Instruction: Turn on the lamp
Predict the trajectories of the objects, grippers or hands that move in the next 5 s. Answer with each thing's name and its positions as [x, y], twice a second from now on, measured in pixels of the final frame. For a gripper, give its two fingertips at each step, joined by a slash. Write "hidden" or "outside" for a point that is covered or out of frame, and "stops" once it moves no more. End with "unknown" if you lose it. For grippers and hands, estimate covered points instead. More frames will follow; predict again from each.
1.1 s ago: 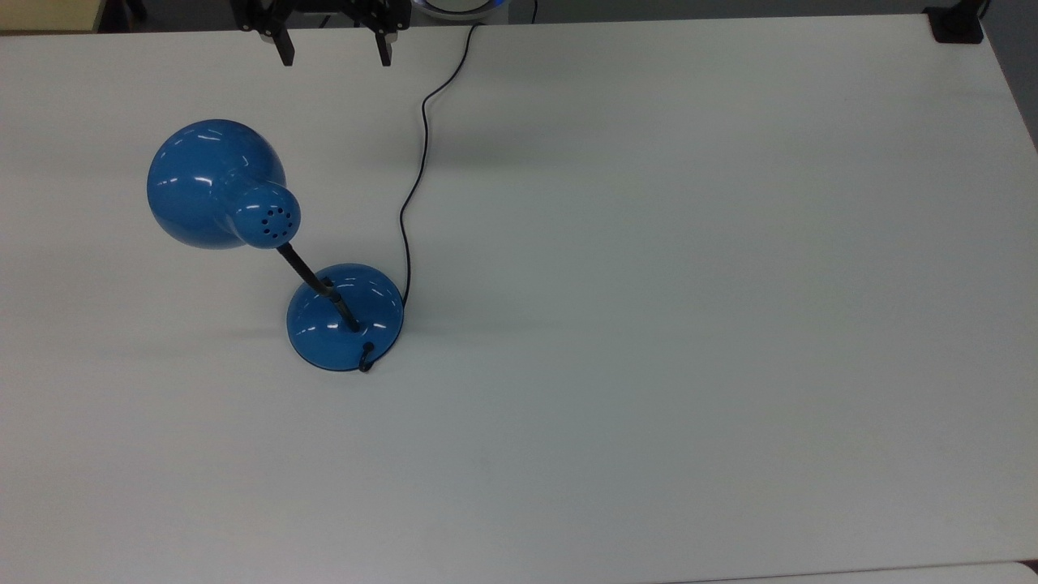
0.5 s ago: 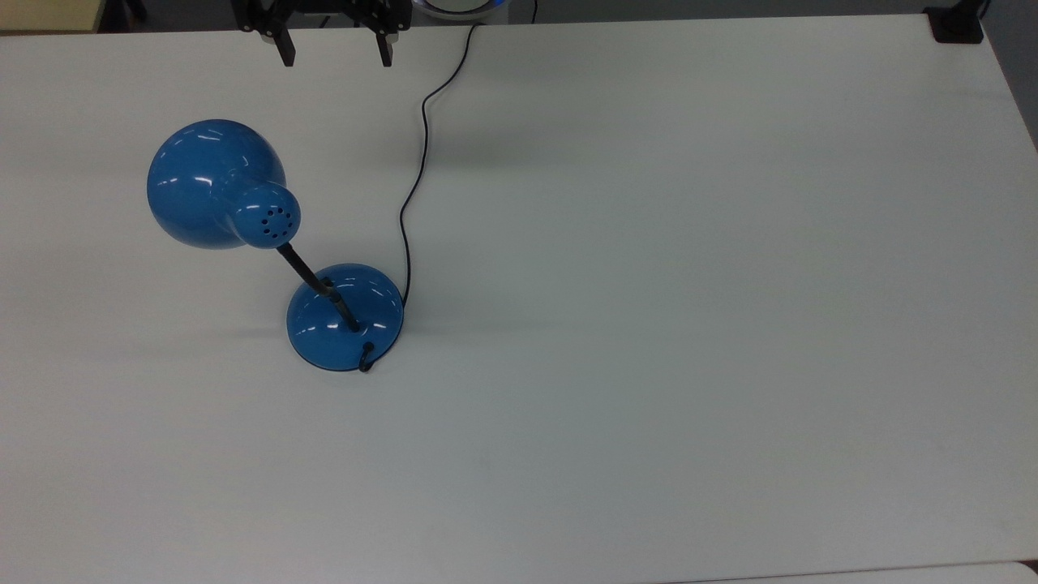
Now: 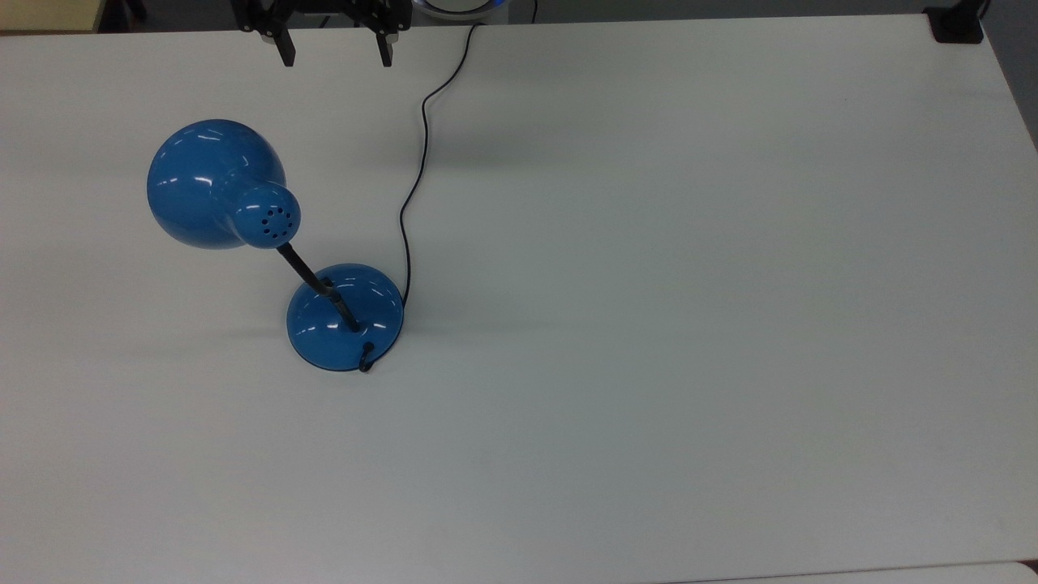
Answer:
gripper: [294, 58]/[381, 58] [295, 59]/[382, 53] [283, 62]/[367, 43] [317, 141]/[349, 134] [318, 232]/[318, 232] [318, 278]/[319, 278] [322, 284]/[322, 284] [323, 286]/[323, 286] [329, 274]/[329, 274] [336, 241]/[337, 241] [337, 110]/[342, 109]

